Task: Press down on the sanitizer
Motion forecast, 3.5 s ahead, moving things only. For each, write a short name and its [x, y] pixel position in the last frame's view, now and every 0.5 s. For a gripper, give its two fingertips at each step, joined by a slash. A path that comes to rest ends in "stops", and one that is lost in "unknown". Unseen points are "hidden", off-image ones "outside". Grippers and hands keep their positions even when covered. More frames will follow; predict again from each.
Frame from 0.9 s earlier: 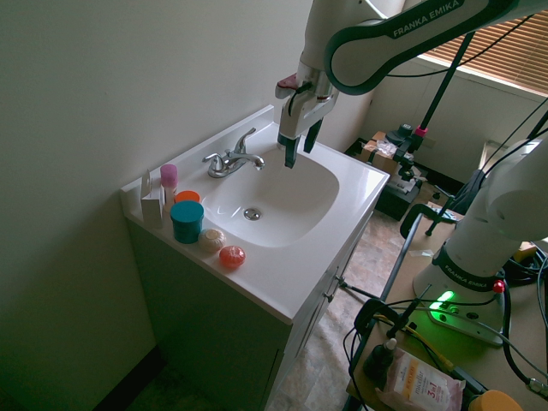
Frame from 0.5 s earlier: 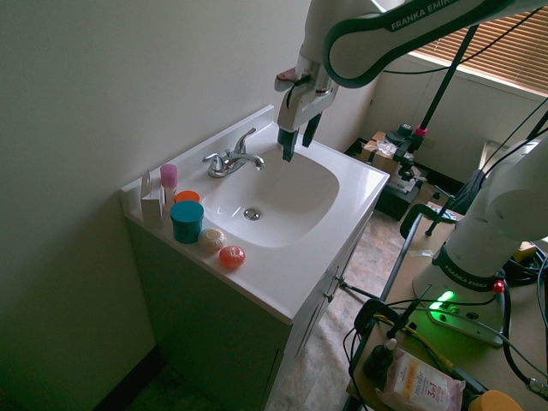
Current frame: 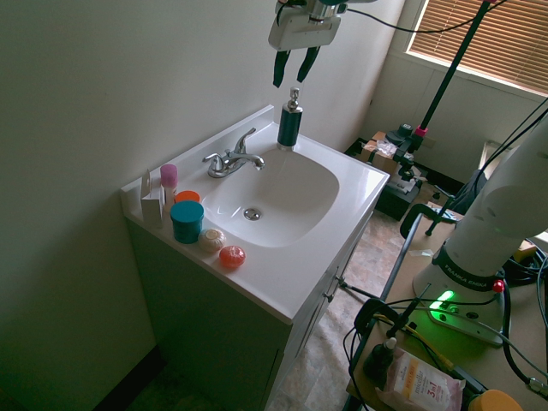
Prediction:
robot gripper: [277, 86]/[300, 81] [277, 78]/[296, 77] [283, 81]/[296, 80] [290, 84]/[297, 84] [295, 87]/[298, 88] [295, 91]/[297, 92] [293, 90]/[296, 91] [290, 82]/[293, 83]

